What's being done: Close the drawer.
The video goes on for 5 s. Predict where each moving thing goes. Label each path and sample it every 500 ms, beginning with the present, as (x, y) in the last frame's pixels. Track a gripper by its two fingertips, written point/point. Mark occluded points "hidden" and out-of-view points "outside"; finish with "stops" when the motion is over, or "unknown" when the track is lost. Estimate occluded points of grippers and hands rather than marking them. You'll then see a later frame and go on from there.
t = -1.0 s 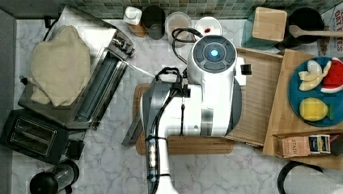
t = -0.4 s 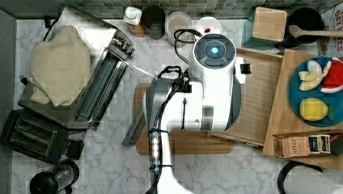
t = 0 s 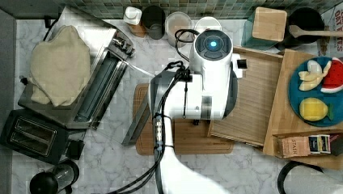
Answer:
light wooden drawer: (247, 96) (247, 96) (247, 96) (247, 96) (247, 96) (249, 97) (255, 98) (275, 102) (285, 104) (294, 106) (300, 108)
gripper: (204, 89)/(200, 87) (202, 84)/(198, 81) (201, 78)/(197, 76) (199, 81)/(196, 79) (203, 82)/(199, 80) (203, 85)/(200, 84) (212, 86)/(207, 85) (237, 92)/(233, 91) (261, 97)/(257, 97) stops

